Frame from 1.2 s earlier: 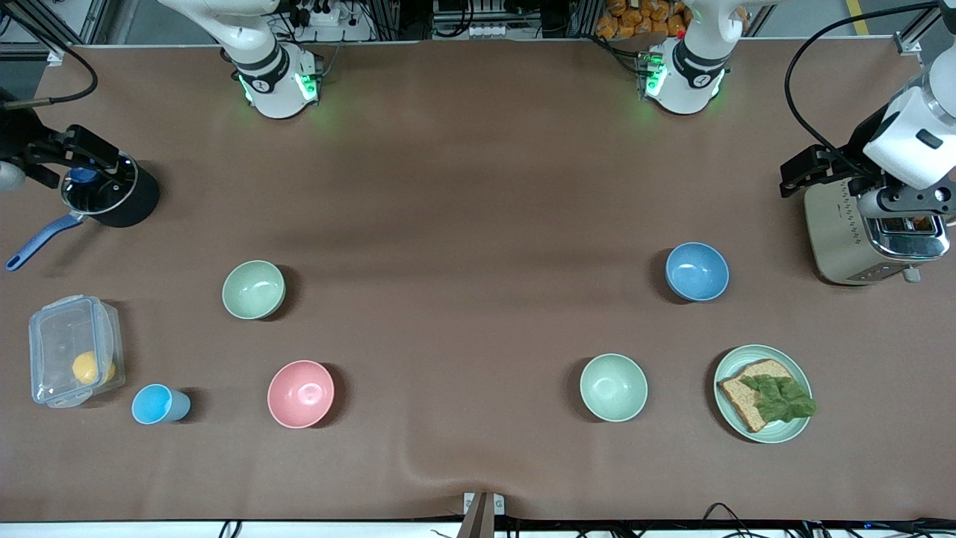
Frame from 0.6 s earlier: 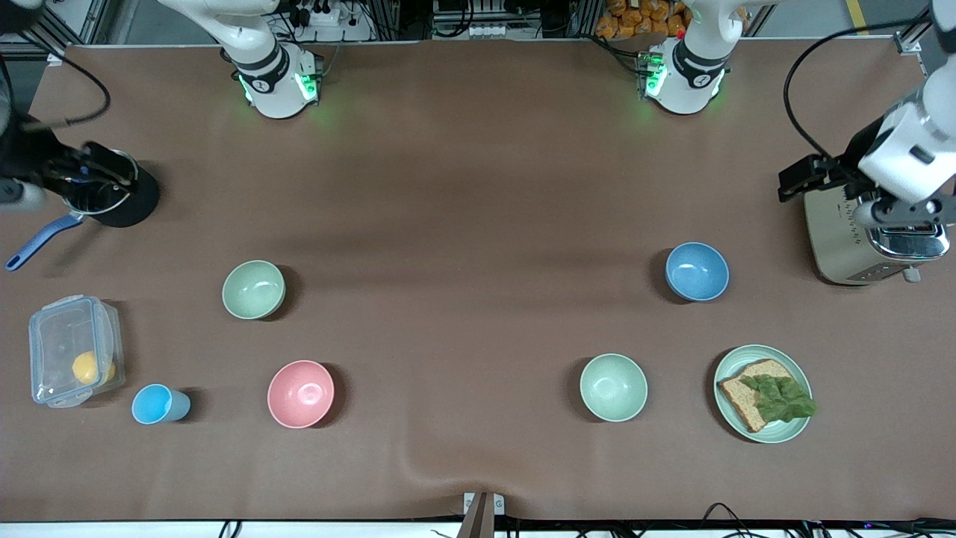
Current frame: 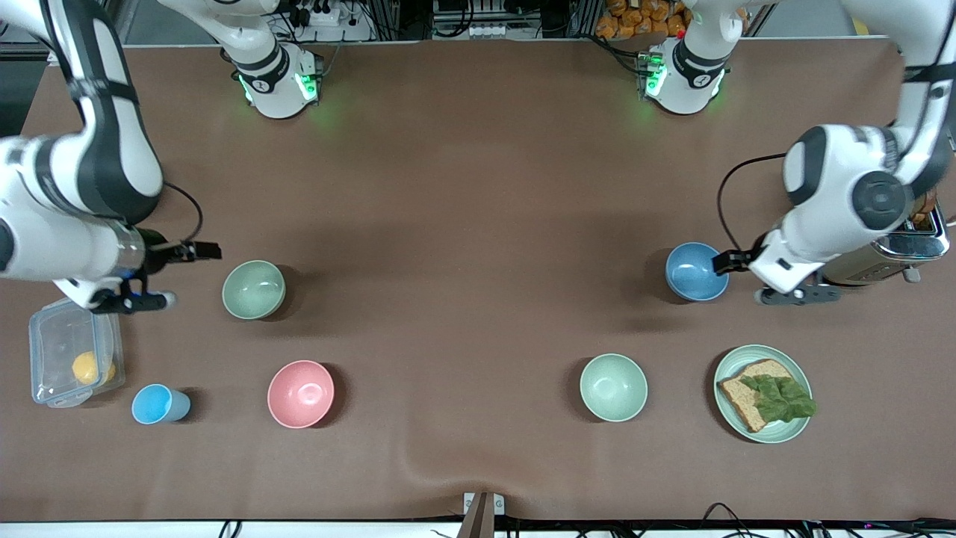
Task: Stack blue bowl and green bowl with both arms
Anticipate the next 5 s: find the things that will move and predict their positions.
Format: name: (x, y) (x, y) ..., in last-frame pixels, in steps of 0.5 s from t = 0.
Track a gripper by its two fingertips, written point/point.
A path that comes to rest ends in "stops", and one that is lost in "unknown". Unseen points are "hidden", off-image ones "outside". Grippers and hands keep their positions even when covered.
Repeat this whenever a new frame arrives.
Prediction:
green bowl: (254, 290) (254, 290) (254, 290) (258, 290) (294, 289) (395, 285) (440, 290) stops
blue bowl: (696, 272) (696, 272) (692, 273) (690, 275) (692, 284) (671, 285) (640, 281) (608, 282) (506, 278) (467, 277) (444, 277)
robot's left gripper: (721, 273)/(765, 270) (705, 271)/(745, 268) (706, 272)/(727, 270) (716, 274)/(718, 274) (724, 283)/(726, 283) (704, 283)/(705, 283) (673, 279)/(675, 279) (641, 279)/(643, 279) (536, 270)/(538, 269) (494, 268)/(495, 267) (471, 267)/(473, 266)
robot's right gripper: (174, 258)/(218, 254) (202, 294)/(241, 289) (209, 300)/(247, 295) (228, 301)/(242, 299) (261, 298)/(263, 297) (376, 288)/(379, 288) (413, 292)/(422, 293) (375, 286)/(410, 297) (388, 287)/(409, 318) (382, 300)/(399, 333) (384, 300)/(402, 333)

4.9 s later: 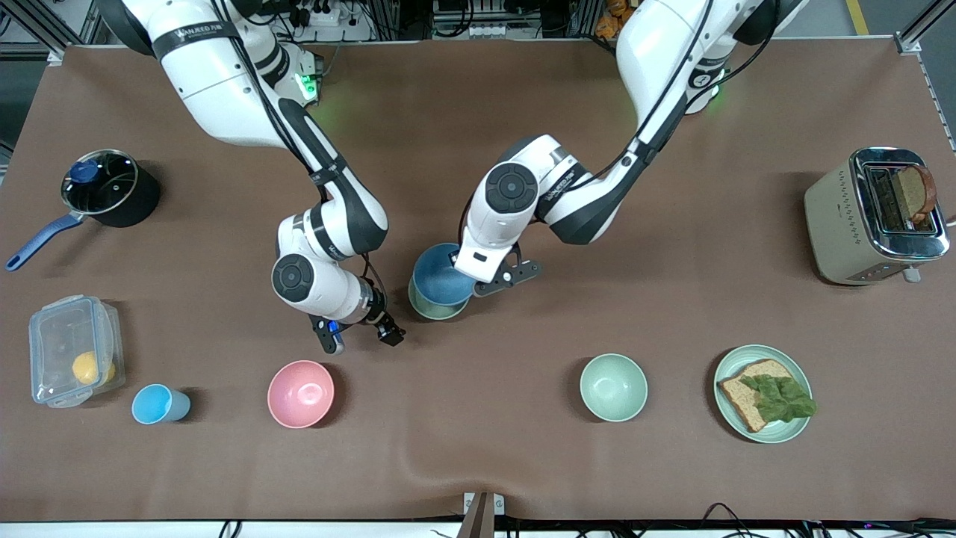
robot's left gripper: (474, 264)/(475, 264) (468, 271)/(469, 271) (464, 274)/(465, 274) (463, 276)/(466, 275) (448, 285)/(475, 275) (537, 302)/(580, 283) (691, 282)/(742, 265) (769, 251)/(828, 244) (773, 236)/(835, 229) (783, 217)/(845, 210) (783, 198)/(847, 196)
robot's right gripper: (384, 301)/(402, 333) (385, 300)/(403, 332) (385, 300)/(403, 332) (387, 299)/(405, 331) (387, 299)/(405, 331) (382, 300)/(404, 330) (339, 287)/(375, 307) (207, 259)/(257, 262) (96, 219)/(156, 213) (50, 208)/(111, 205) (45, 205)/(107, 204)

